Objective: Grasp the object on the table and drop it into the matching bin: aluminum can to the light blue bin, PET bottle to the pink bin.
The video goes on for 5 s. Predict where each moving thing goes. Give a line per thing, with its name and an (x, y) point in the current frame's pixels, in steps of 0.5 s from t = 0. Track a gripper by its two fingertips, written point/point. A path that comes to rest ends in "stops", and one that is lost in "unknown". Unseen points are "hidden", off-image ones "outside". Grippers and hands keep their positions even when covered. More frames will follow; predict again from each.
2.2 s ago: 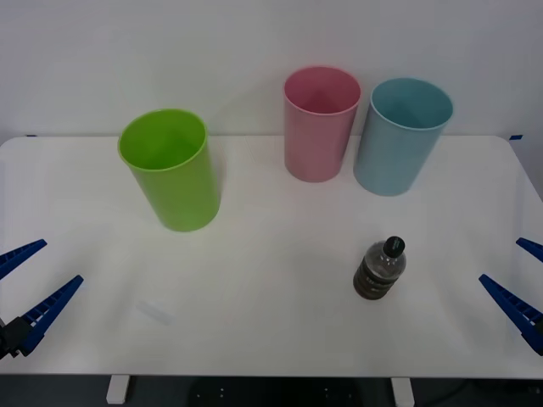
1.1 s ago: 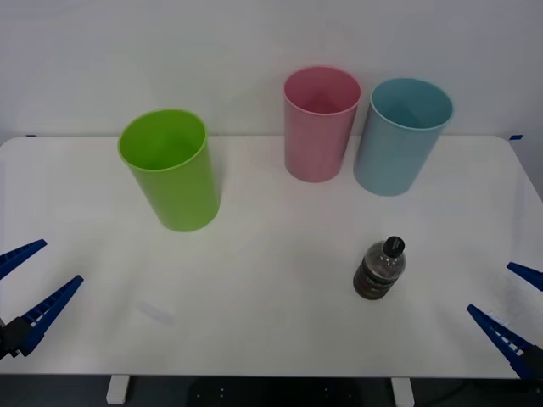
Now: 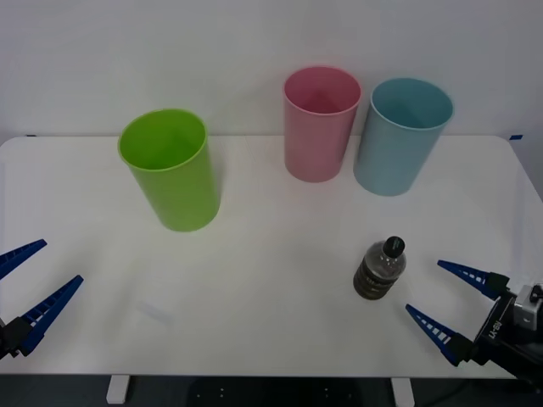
PET bottle with dark drink and black cap: (379, 269) (379, 269) (379, 269) (379, 269) (379, 270) (381, 266) (383, 254) (386, 229) (391, 189) (395, 144) (399, 99)
robot's right gripper: (412, 305)/(441, 265) (389, 300)/(418, 260) (367, 292)/(398, 255) (353, 284)/(384, 249) (355, 279)/(380, 251) (365, 265)/(371, 258) (368, 254)/(374, 247) (369, 230)/(376, 224) (375, 195)/(382, 190) (380, 149)/(386, 144) (376, 102)/(383, 97)

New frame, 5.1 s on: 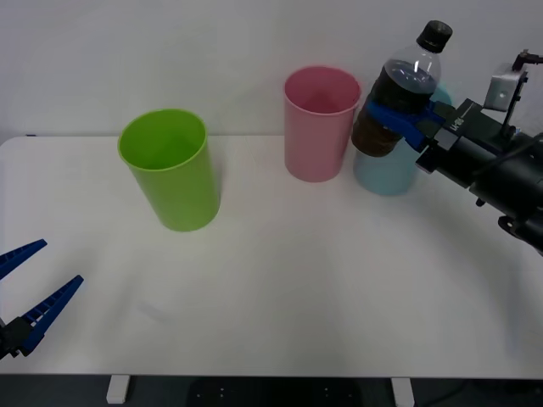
PET bottle with dark drink and black cap: (400, 92) (375, 62) (354, 43) (342, 46) (335, 61) (327, 76) hidden hidden hidden hidden hidden
robot's right gripper: (375, 96)/(382, 91) (354, 65)/(362, 59) (334, 48)/(342, 44) (325, 35)/(333, 32) (318, 34)/(327, 31) (305, 44)/(341, 32) (308, 49)/(350, 34) (325, 62)/(367, 41) (350, 102)/(392, 74) (386, 160)/(425, 124) (417, 206)/(452, 166)

